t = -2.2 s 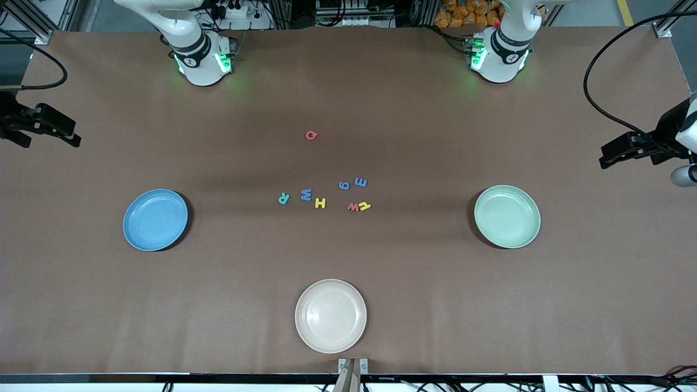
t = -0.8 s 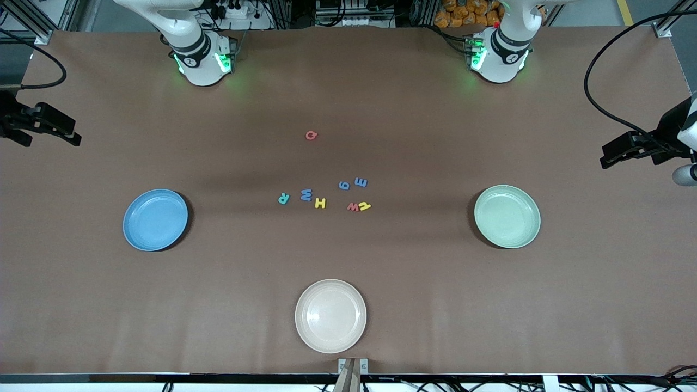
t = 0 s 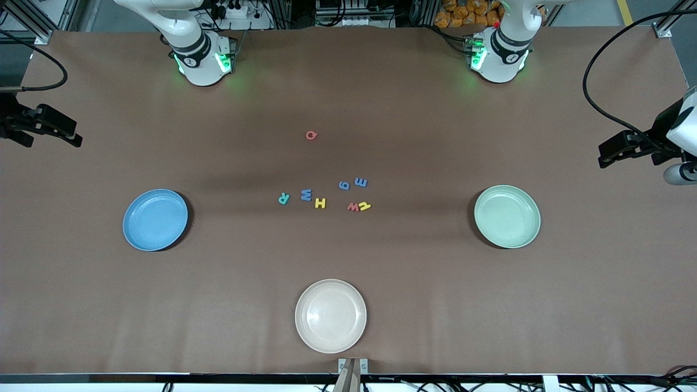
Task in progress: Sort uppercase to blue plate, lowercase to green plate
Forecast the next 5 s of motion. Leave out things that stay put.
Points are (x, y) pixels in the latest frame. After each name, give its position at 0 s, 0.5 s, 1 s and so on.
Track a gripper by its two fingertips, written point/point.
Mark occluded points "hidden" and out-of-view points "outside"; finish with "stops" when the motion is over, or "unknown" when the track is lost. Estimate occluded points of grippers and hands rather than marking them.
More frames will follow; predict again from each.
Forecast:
robot's left gripper: (602, 165)/(651, 161) (581, 174)/(627, 172) (517, 201)/(557, 202) (461, 201)/(498, 203) (412, 192)/(447, 193) (376, 187)/(408, 184) (354, 179)/(384, 178) (344, 175)/(372, 178) (343, 173)/(370, 179) (346, 171)/(371, 178) (350, 173)/(374, 180)
robot's right gripper: (35, 144)/(80, 143) (36, 144)/(80, 144) (37, 144)/(81, 144) (37, 144)/(82, 144) (38, 144)/(82, 144) (39, 146)/(83, 145) (41, 147)/(84, 146) (89, 166)/(127, 173) (141, 188)/(174, 201) (133, 190)/(165, 204) (126, 189)/(158, 203)

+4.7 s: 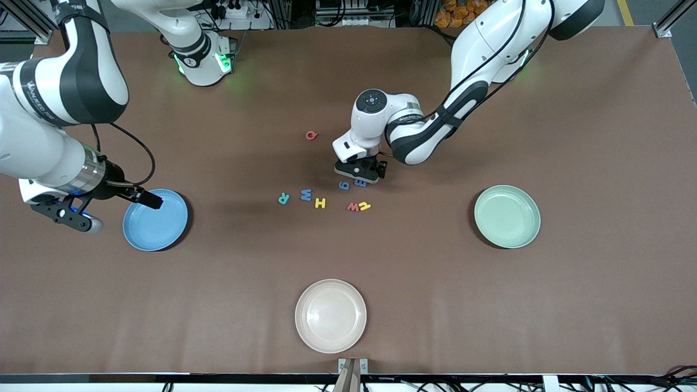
robot's left gripper: (348, 172)/(372, 179) (351, 174)/(373, 181) (353, 176)/(372, 182) (353, 176)/(372, 182) (353, 178)/(370, 183) (353, 179)/(368, 184) (353, 180)/(364, 184) (353, 181)/(364, 184) (375, 200)/(386, 204) (404, 209)/(417, 213) (455, 220)/(470, 222)
robot's right gripper: (127, 190)/(159, 204) (125, 190)/(157, 203) (125, 190)/(157, 204) (128, 192)/(160, 206) (130, 196)/(162, 209) (129, 199)/(160, 213) (125, 202)/(156, 217) (128, 203)/(159, 218) (166, 209)/(195, 226) (215, 207)/(240, 225) (250, 197)/(272, 214)

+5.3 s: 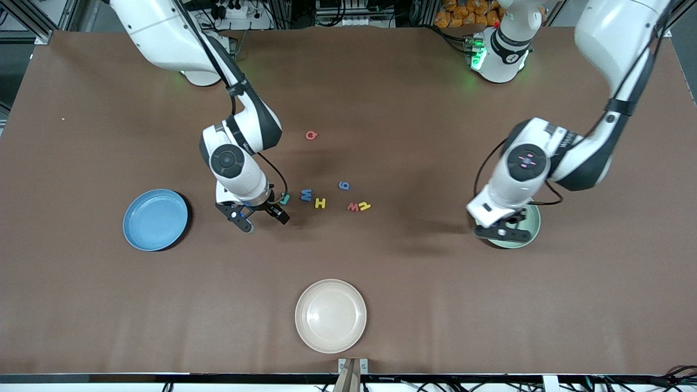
green letter R: (283, 198) hidden hidden hidden (277, 202) (260, 211) (238, 217) (205, 216) (172, 215) (161, 215) (161, 215)
robot's left gripper: (482, 222)/(497, 223) (514, 221)/(528, 222) (505, 220)/(518, 221) (502, 222)/(515, 223) (500, 223)/(513, 224) (502, 226)/(519, 227) (502, 221)/(531, 222) (517, 217)/(554, 216) (480, 204)/(517, 204) (418, 182)/(454, 185) (382, 172)/(412, 185)
robot's right gripper: (261, 202)/(282, 219) (270, 193)/(291, 208) (277, 189)/(297, 204) (277, 189)/(297, 204) (283, 194)/(292, 201) (281, 198)/(287, 203) (235, 215)/(241, 220) (170, 216)/(176, 221) (142, 205)/(154, 214) (135, 201)/(156, 217) (132, 199)/(154, 215)

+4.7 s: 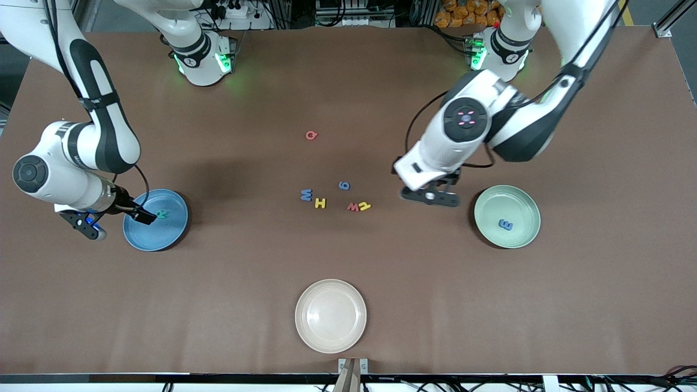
robot's left gripper: (401, 177)/(435, 183) (377, 175)/(404, 192) (359, 180)/(380, 201) (354, 184)/(372, 205) (358, 185)/(373, 207) (361, 187)/(373, 207) (366, 193)/(377, 212) (365, 194)/(375, 211) (362, 198)/(373, 215) stops

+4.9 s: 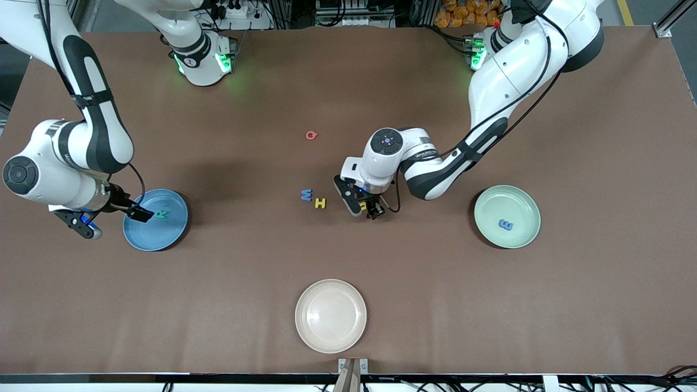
yellow lowercase letter: (364, 206) (364, 206) (364, 206) (364, 207) (374, 211) hidden hidden hidden hidden hidden (489, 228)
robot's left gripper: (359, 200)/(369, 216) (360, 202)/(367, 214) (360, 204)/(365, 212) (361, 206)/(365, 212) (366, 208)/(371, 214) (406, 216)/(413, 222) (475, 233)/(484, 237) (508, 229)/(516, 231) (502, 225)/(510, 227) (500, 225)/(511, 227) (498, 228)/(520, 232)
robot's right gripper: (129, 198)/(150, 215) (129, 198)/(151, 215) (129, 198)/(151, 215) (132, 199)/(154, 215) (150, 203)/(172, 220) (184, 206)/(208, 221) (232, 200)/(258, 211) (272, 192)/(299, 199) (289, 191)/(315, 196) (290, 192)/(316, 196) (295, 189)/(321, 193)

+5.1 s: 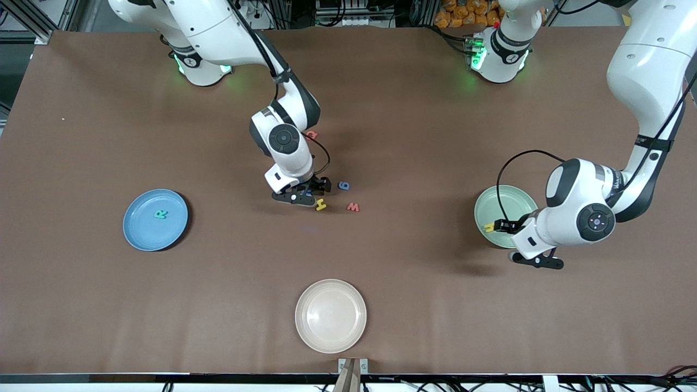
blue letter W: hidden (306, 196) (306, 197) hidden (249, 219) hidden (143, 223) stops
robot's left gripper: (499, 229)/(521, 232) (504, 232)/(528, 234) (517, 234)/(543, 237) (519, 228)/(551, 231) (504, 224)/(537, 228) (443, 203)/(475, 209) (402, 182)/(434, 191) (393, 178)/(419, 198) (365, 161)/(387, 184) (380, 173)/(396, 200) (381, 182)/(387, 212)
robot's right gripper: (296, 188)/(322, 192) (292, 191)/(318, 196) (300, 196)/(314, 199) (298, 201)/(308, 203) (255, 215)/(265, 218) (180, 216)/(191, 220) (126, 212)/(139, 219) (119, 210)/(146, 223) (116, 209)/(142, 223) (106, 212)/(132, 227) (106, 212)/(132, 226)

